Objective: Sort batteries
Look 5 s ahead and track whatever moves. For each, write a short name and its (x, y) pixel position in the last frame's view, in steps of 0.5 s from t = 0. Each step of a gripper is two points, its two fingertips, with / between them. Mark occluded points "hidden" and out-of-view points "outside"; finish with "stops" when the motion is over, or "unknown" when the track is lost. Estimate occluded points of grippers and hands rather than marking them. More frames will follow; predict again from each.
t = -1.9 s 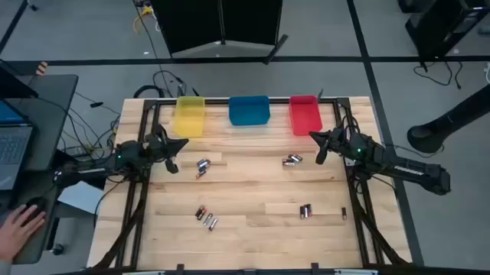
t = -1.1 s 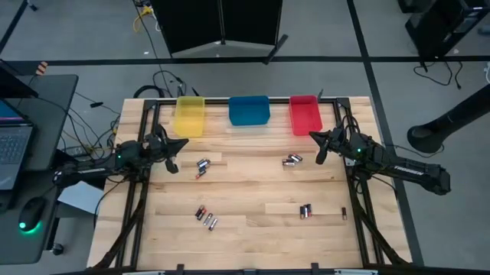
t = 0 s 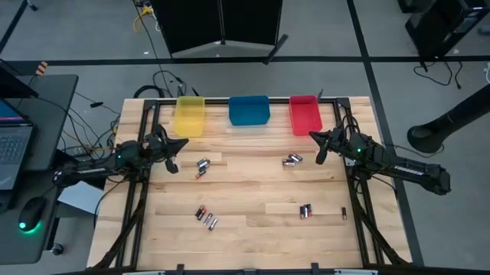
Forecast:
robot's right gripper: (309, 133)/(309, 133) (309, 133)/(309, 133) (310, 128)/(310, 127) (310, 126)/(310, 125) (297, 157)/(297, 157) (319, 203)/(319, 202) (340, 214)/(344, 213) (342, 216)/(350, 213) (340, 217)/(348, 214) (339, 218)/(343, 216) (331, 212)/(333, 210)

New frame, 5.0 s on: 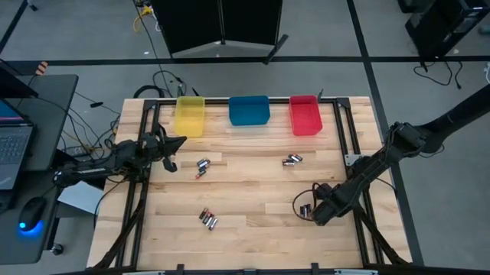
robot's left gripper: (187, 139)/(187, 139) (192, 144)/(192, 144) (200, 147)/(200, 147) (220, 137)/(220, 137) (241, 138)/(240, 143) (241, 136)/(241, 143) (242, 139)/(241, 146) (245, 142)/(244, 149) (247, 145)/(247, 147) (246, 142)/(246, 144) (245, 135)/(245, 137)
robot's right gripper: (331, 212)/(333, 210) (288, 179)/(290, 177) (247, 146)/(248, 144) (241, 144)/(241, 141) (241, 143)/(241, 140) (240, 142)/(241, 140) (239, 145)/(240, 143) (239, 146)/(240, 144) (239, 147)/(240, 144) (239, 146)/(240, 141) (239, 145)/(242, 136)

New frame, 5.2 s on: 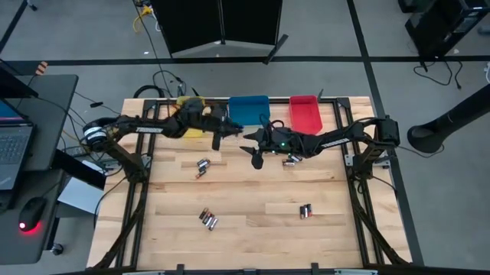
black and copper battery: (237, 133) hidden hidden hidden hidden hidden hidden hidden hidden hidden (201, 121)
robot's left gripper: (242, 127)/(242, 129) (212, 116)/(213, 117) (193, 112)/(194, 113) (191, 116)/(193, 116) (196, 116)/(198, 117) (195, 106)/(200, 110) (215, 96)/(216, 97) (222, 102)/(222, 102) (227, 120)/(227, 120) (231, 127)/(231, 127) (232, 150)/(232, 150)
robot's right gripper: (240, 147)/(244, 137) (248, 153)/(251, 144) (251, 155)/(253, 147) (250, 156)/(253, 148) (250, 156)/(253, 148) (248, 154)/(251, 144) (247, 139)/(248, 138) (250, 123)/(250, 123) (245, 133)/(245, 133) (253, 145)/(253, 144) (278, 155)/(279, 154)

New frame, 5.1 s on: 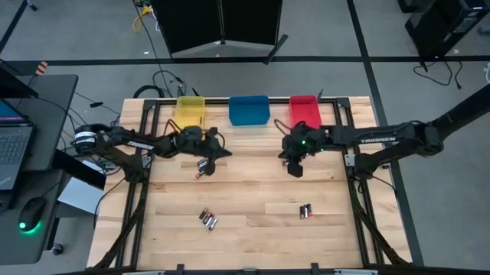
black and orange battery: (201, 174) (201, 174) hidden (201, 174) hidden hidden hidden hidden (234, 131) hidden hidden
silver and black battery: (201, 162) hidden hidden (201, 162) (201, 162) hidden hidden hidden (197, 154) (195, 152) (194, 149)
robot's left gripper: (232, 155)/(232, 155) (227, 163)/(227, 163) (202, 165)/(202, 165) (195, 177)/(197, 180) (197, 172)/(201, 178) (196, 172)/(200, 178) (197, 178)/(198, 180) (215, 176)/(216, 178) (234, 124)/(235, 126) (247, 107)/(247, 108) (246, 112)/(246, 114)
robot's right gripper: (279, 159)/(279, 158) (289, 165)/(289, 164) (284, 163)/(284, 162) (284, 163)/(284, 162) (283, 162)/(283, 161) (283, 162)/(283, 161) stops

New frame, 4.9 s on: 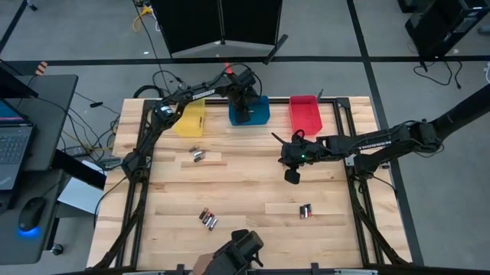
robot's left gripper: (246, 112)/(246, 114) (244, 111)/(244, 116) (251, 105)/(251, 106) (269, 103)/(269, 103) (271, 113)/(271, 113) (239, 141)/(239, 142) (228, 153)/(228, 153) stops
robot's right gripper: (279, 162)/(279, 162) (279, 162)/(279, 161) (279, 160)/(279, 158) (276, 160)/(276, 160) (274, 163)/(274, 163) (276, 166)/(277, 165) (292, 168)/(293, 164) (288, 170)/(289, 163) (289, 168)/(290, 162) (289, 171)/(290, 166) (287, 174)/(288, 169)

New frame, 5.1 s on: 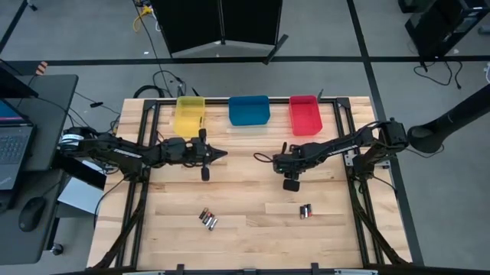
robot's left gripper: (228, 153)/(228, 154) (228, 153)/(228, 154) (228, 153)/(228, 153) (228, 153)/(228, 153) (227, 154)/(227, 154) (227, 152)/(227, 152) (227, 152)/(227, 152) (227, 162)/(227, 162) (204, 184)/(204, 184) (198, 199)/(200, 203) (201, 206)/(205, 212)
robot's right gripper: (288, 174)/(288, 169) (287, 174)/(288, 172) (278, 162)/(279, 160) (301, 116)/(303, 115) (302, 115)/(304, 114) (302, 116)/(305, 114) (303, 116)/(309, 112) (283, 131)/(283, 130) (267, 152)/(268, 151) (266, 156)/(266, 155) (265, 156)/(266, 155)

